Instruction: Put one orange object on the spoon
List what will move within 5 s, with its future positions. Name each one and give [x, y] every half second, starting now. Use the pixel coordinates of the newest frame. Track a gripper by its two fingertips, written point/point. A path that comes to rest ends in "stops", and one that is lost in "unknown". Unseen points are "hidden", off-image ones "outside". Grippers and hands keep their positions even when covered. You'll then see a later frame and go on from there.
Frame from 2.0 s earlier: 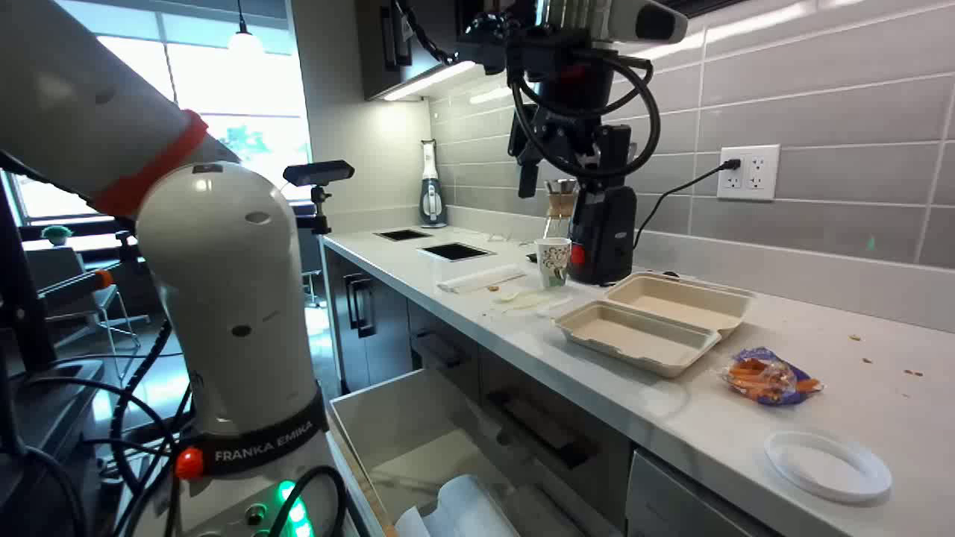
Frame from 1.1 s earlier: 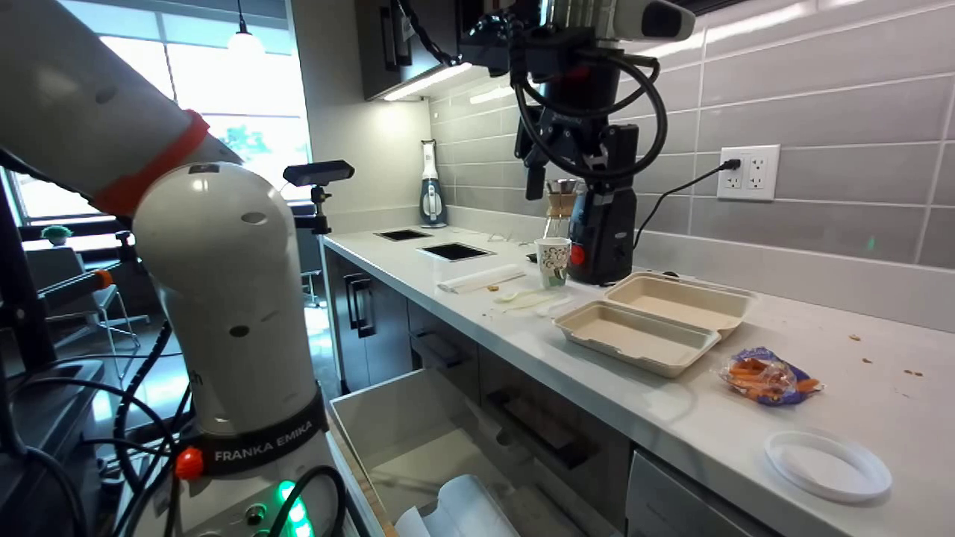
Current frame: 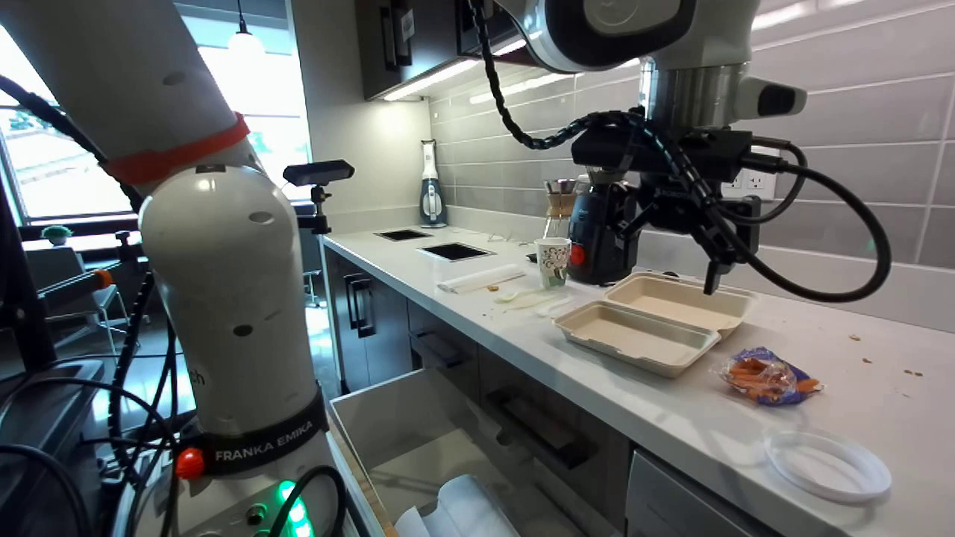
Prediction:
gripper: [708, 292]/[632, 270] [725, 293]/[650, 274] [724, 319]/[677, 307] [707, 334]/[703, 333] [739, 337]/[738, 337] [759, 385]/[759, 385] [764, 368]/[763, 367] [739, 343]/[739, 343] stops

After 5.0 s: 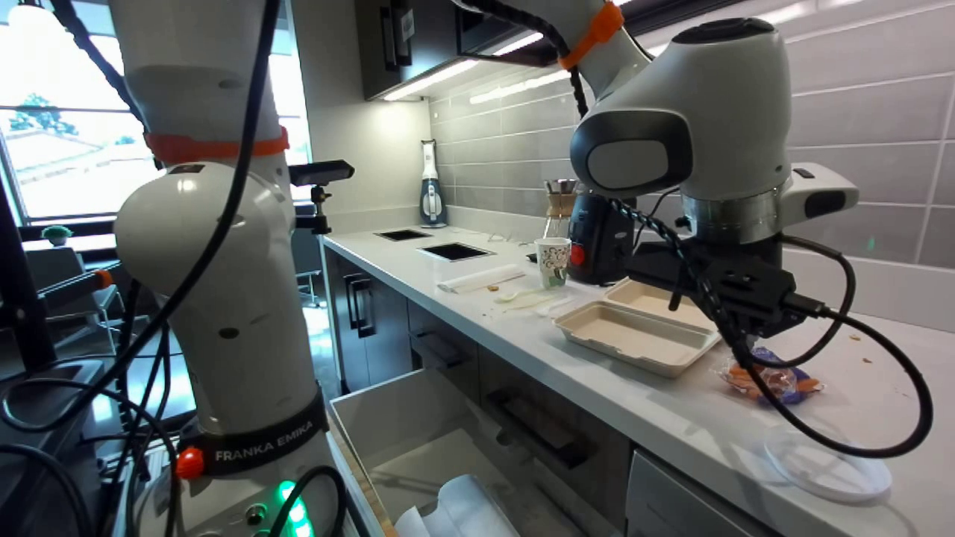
gripper: [743, 350]/[742, 349] [750, 361]/[750, 360] [750, 364]/[750, 364] [750, 373]/[749, 373] [765, 375]/[749, 369] [766, 375]/[750, 369] [773, 378]/[755, 370] [789, 393]/[758, 380] [772, 391]/[763, 388] [775, 396]/[767, 393] [774, 376]/[767, 372]

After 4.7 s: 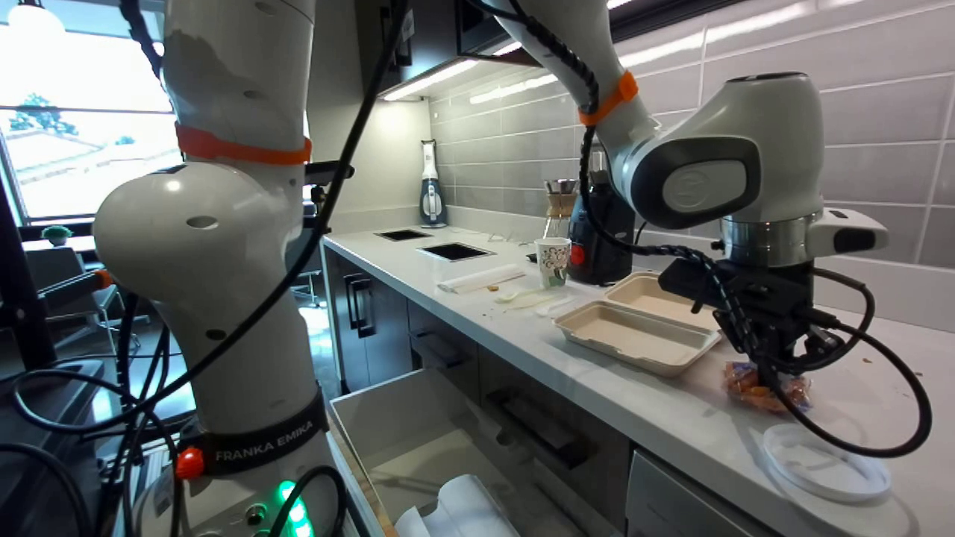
orange baby carrot: [766, 379] [767, 369] [768, 360] [757, 341] [698, 286] [642, 234] [625, 228] [600, 225] [566, 225] [532, 225] [513, 238]
gripper: [776, 391]/[769, 388] [772, 366]/[765, 363] [766, 368]/[759, 364] [782, 346]/[774, 343] [731, 280]/[724, 279] [643, 232]/[638, 231] [634, 226]/[629, 226] [598, 219]/[593, 219] [537, 222]/[533, 222] [531, 225]/[527, 224] [505, 237]/[502, 236]

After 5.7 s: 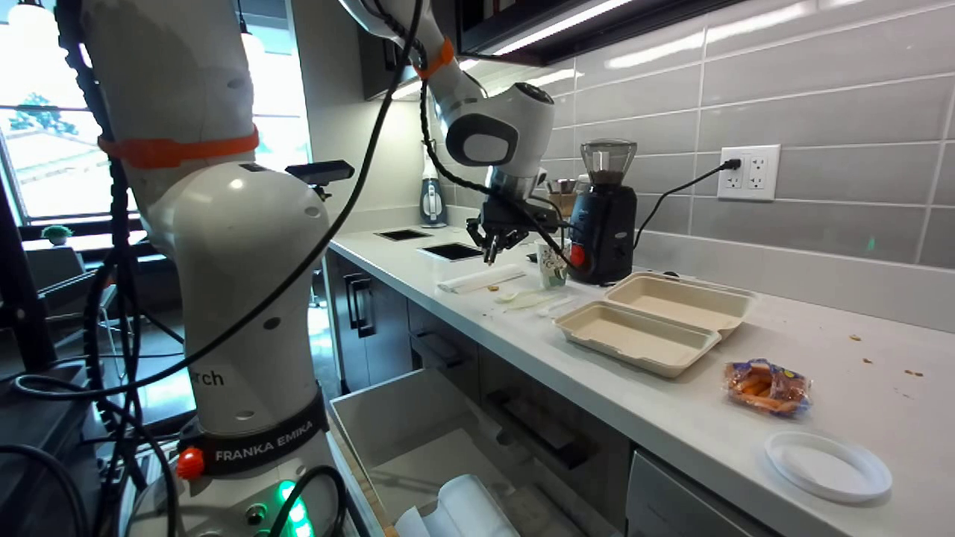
orange baby carrot: [489, 263] [497, 272] [500, 276] [503, 280] [506, 285] [507, 290] stops
gripper: [490, 261]/[486, 261] [498, 270]/[494, 270] [500, 274]/[496, 274] [501, 277]/[497, 277] [507, 282]/[503, 283] [507, 287]/[503, 288] stops

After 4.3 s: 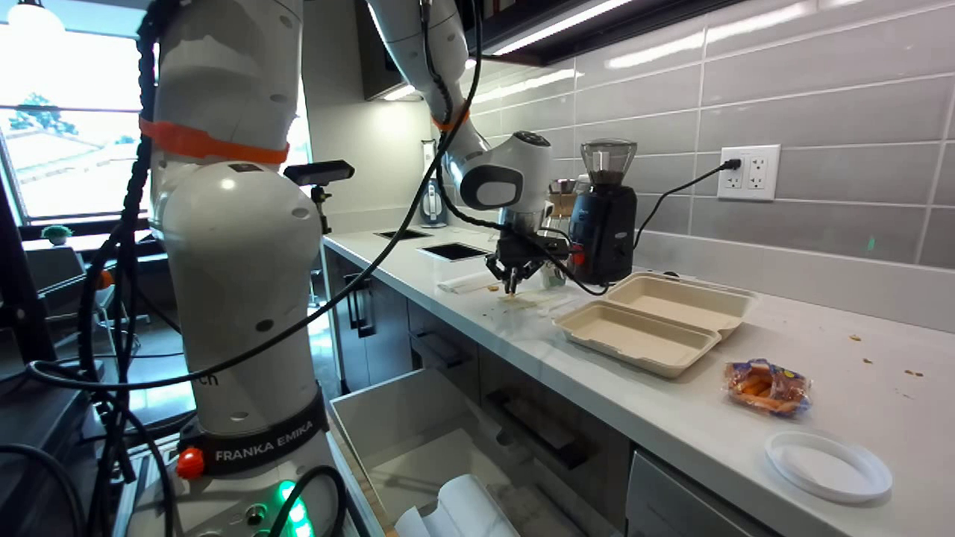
gripper: [511, 291]/[508, 291] [512, 290]/[509, 290] [512, 291]/[508, 291] [512, 293]/[508, 293] [512, 290]/[508, 290] [511, 293]/[507, 293] [517, 292]/[501, 292] [530, 280]/[494, 282] [532, 271]/[494, 273] [535, 276]/[495, 272] [534, 272]/[492, 263]

